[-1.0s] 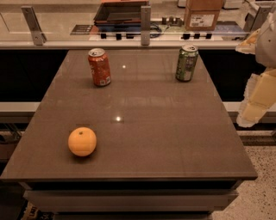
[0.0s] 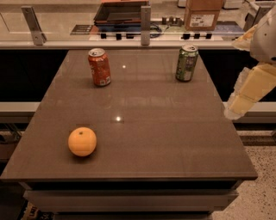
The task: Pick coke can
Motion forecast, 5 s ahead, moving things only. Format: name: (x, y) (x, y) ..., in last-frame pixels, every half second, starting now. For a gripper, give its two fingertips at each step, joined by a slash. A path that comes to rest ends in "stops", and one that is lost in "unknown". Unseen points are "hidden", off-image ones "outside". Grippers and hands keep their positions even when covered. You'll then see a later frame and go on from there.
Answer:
robot gripper: (229, 116)/(233, 44) (202, 105)/(219, 40) (176, 98)/(203, 38) (153, 96)/(181, 41) (137, 96)/(167, 47) (132, 95)/(164, 53) (129, 92)/(163, 53) (125, 88)/(159, 50) (118, 84)/(151, 45) (112, 85)/(143, 48) (104, 84)/(135, 49)

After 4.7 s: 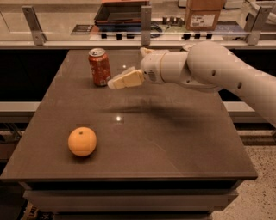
red coke can: (100, 67) (100, 67) (100, 67) (100, 67) (100, 67) (98, 68) (96, 69) (94, 70) (94, 68) (95, 62) (97, 50)
robot gripper: (110, 85)/(141, 49) (101, 83)/(131, 49) (93, 80)/(124, 48) (87, 78)/(118, 47) (82, 78)/(112, 47) (83, 73)/(104, 50) (84, 68)/(97, 53) (82, 68)/(95, 54) (83, 66)/(96, 52) (84, 60)/(97, 45) (86, 49)/(99, 34)

